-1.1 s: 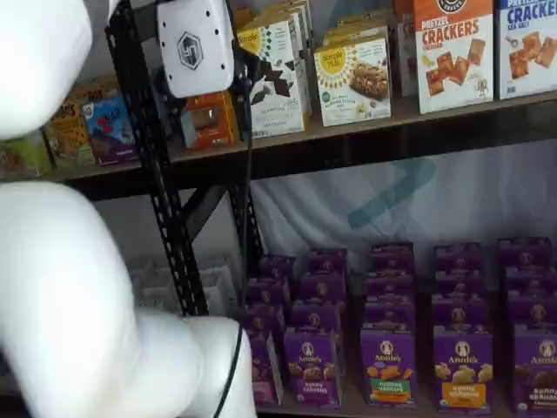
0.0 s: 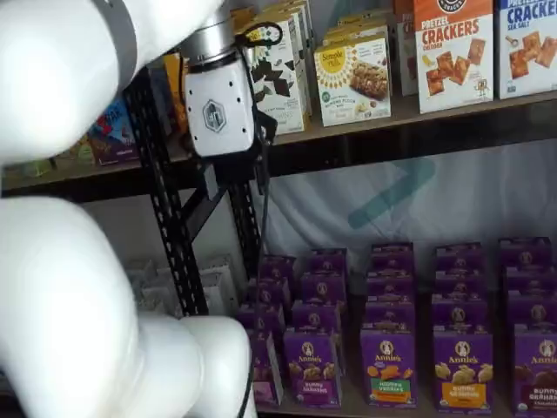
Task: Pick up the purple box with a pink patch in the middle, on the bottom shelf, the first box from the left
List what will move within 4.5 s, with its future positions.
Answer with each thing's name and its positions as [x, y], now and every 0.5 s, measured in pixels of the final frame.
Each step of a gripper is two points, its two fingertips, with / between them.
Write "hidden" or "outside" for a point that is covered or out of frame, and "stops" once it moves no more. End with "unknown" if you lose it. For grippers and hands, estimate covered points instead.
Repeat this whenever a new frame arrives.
gripper: [214, 192]/[261, 188] [225, 231]/[269, 228] [236, 264]/[276, 260] [242, 294]/[280, 292] [245, 316]/[282, 315] [244, 338]/[280, 339] [242, 344]/[276, 345] [236, 345]/[268, 347] [233, 345]/[264, 347] [234, 341]/[264, 343]

